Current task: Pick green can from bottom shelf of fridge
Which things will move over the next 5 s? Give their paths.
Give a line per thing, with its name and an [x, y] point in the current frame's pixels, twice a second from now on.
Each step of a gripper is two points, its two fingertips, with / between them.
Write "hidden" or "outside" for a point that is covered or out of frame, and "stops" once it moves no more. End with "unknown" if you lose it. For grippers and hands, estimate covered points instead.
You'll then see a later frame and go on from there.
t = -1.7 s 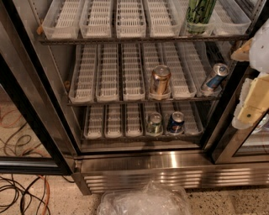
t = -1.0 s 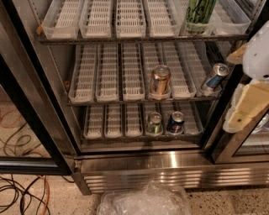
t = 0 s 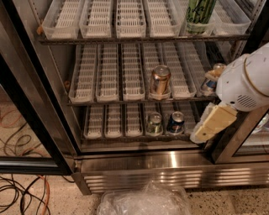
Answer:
robot gripper: [193, 140]/[205, 75] [184, 141]/[199, 79] [177, 142]/[197, 82] [172, 143]/[197, 86] [161, 148]/[191, 96] [151, 153]/[185, 105] [148, 160]/[181, 112] [142, 172]/[176, 124] [139, 178]/[176, 135] [137, 179]/[179, 146] [132, 179]/[175, 148]

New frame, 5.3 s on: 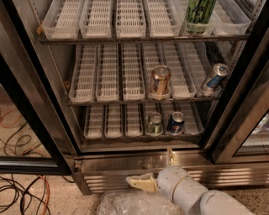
robot gripper: [127, 179]/[170, 149] [126, 178]/[168, 148] [121, 175]/[165, 149] [115, 170]/[160, 148] [112, 169]/[157, 149] [113, 168]/[158, 150] [114, 167]/[159, 151] [119, 163]/[164, 151] [121, 162]/[167, 150] [123, 159]/[168, 149] [126, 153]/[171, 146]

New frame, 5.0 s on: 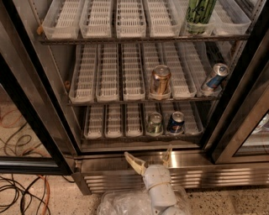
robot gripper: [126, 153]/[171, 146] [127, 148]/[171, 141] [129, 143]/[173, 138] [131, 142]/[171, 138] [135, 140]/[166, 136] [137, 138]/[163, 136] [137, 138]/[161, 136] [139, 134]/[162, 132] [141, 125]/[164, 125] [143, 119]/[165, 120] [144, 118]/[165, 119]

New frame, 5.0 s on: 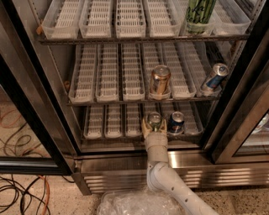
green can: [154, 123] [154, 123] [155, 123] [155, 122] [155, 120] [156, 118] [156, 116] [156, 119] [155, 122] [155, 125] [154, 126]
robot gripper: [144, 118]/[165, 119] [145, 118]/[164, 119] [145, 118]/[164, 119] [146, 117]/[165, 117] [146, 115]/[166, 116] [146, 114]/[166, 114] [146, 113]/[167, 113] [145, 115]/[166, 115] [145, 118]/[165, 117] [144, 121]/[164, 119] [143, 123]/[163, 121]

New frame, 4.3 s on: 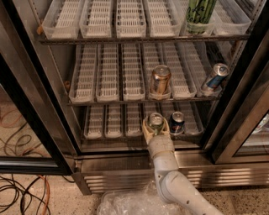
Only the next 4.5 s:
green can: [155, 124] [154, 126] [154, 128] [152, 130] [149, 133] [146, 136] [142, 141] [140, 145] [141, 147] [143, 146]
robot gripper: [144, 120]/[164, 118] [143, 122]/[163, 120] [143, 124]/[162, 122] [141, 127]/[161, 124] [137, 132]/[157, 125] [133, 137]/[154, 128] [129, 142]/[149, 131] [127, 147]/[146, 134] [128, 149]/[147, 134] [129, 148]/[149, 133]

